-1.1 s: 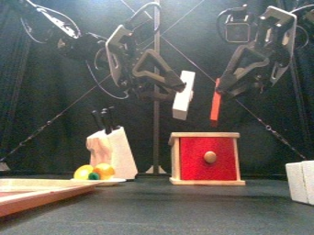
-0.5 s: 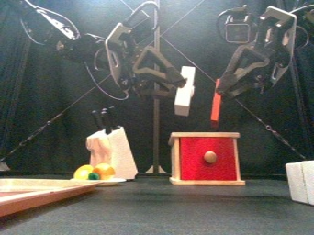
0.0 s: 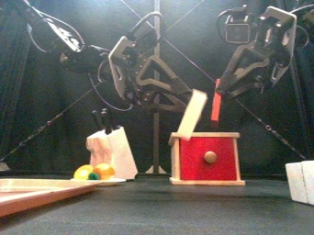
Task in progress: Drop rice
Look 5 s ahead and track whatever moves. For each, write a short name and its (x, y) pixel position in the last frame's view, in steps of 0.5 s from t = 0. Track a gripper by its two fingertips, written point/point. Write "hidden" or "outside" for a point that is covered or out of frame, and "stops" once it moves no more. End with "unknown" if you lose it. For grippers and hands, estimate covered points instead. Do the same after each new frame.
beige wooden rice block: (192, 115) (213, 138) (233, 162) (250, 181) stops
red striped toy salmon slice: (216, 103) (217, 103) (218, 104) (217, 105) (209, 109) (188, 93) (184, 91) (180, 89) (176, 87) stops
left gripper: (191, 95)/(189, 109) (189, 93)/(187, 109) (186, 92)/(184, 109) (183, 91)/(182, 108) (177, 95)/(177, 106) (184, 84)/(182, 92) (182, 83)/(179, 90) (181, 81)/(176, 88) (180, 80)/(174, 86) (181, 81)/(174, 89) (182, 82)/(173, 92)
right gripper: (217, 90)/(221, 99) (218, 90)/(222, 99) (218, 91)/(223, 100) (217, 92)/(222, 101) (206, 95)/(215, 105) (185, 85)/(195, 93) (181, 83)/(191, 92) (178, 80)/(188, 90) (174, 78)/(184, 88) (175, 78)/(184, 90) (175, 79)/(184, 91)

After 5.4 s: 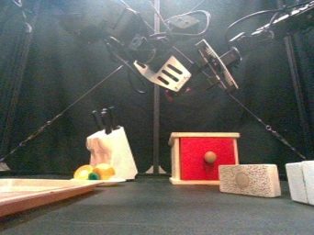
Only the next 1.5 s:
right gripper: (176, 80)/(184, 92) (175, 80)/(183, 93) (173, 78)/(181, 97) (173, 77)/(181, 99)

